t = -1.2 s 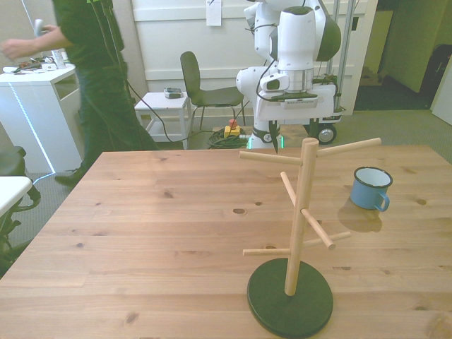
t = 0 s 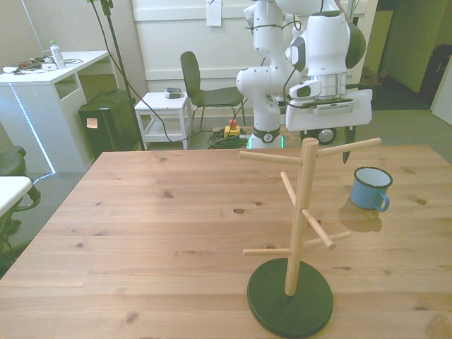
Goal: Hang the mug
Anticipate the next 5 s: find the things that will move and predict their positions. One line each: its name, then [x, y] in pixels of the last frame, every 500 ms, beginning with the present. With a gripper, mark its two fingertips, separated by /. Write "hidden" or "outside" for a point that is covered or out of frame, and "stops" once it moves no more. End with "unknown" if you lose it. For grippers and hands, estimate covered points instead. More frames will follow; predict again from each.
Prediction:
blue enamel mug: [371, 189] [371, 189] [371, 189] [371, 189] [369, 188] [364, 187] [351, 180] [300, 149] [255, 138] [211, 126] [179, 110]
robot gripper: [305, 165]/[345, 164] [323, 177]/[360, 174] [338, 188]/[373, 184] [340, 191]/[369, 187] [342, 192]/[359, 188] [344, 193]/[352, 190] [334, 187]/[338, 185] [283, 156]/[288, 154] [239, 145]/[245, 143] [195, 134]/[202, 131] [161, 119]/[168, 116]

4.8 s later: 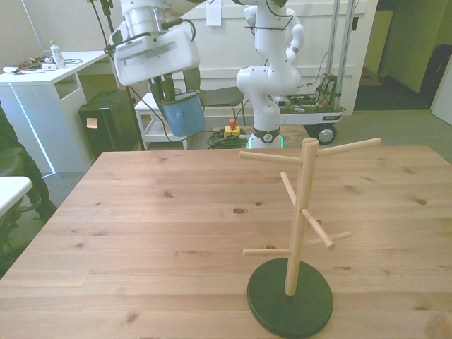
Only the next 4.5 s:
blue enamel mug: [184, 114] [171, 105] [179, 106] [195, 116] [211, 125] [230, 141] [254, 155] [265, 162] [264, 167] [261, 190]
robot gripper: [167, 121]/[174, 119] [150, 117]/[158, 113] [156, 119]/[165, 116] [171, 129]/[180, 126] [186, 138]/[196, 134] [204, 153]/[213, 149] [226, 165]/[235, 161] [238, 169]/[248, 165] [234, 164]/[251, 160] [221, 161]/[254, 157]

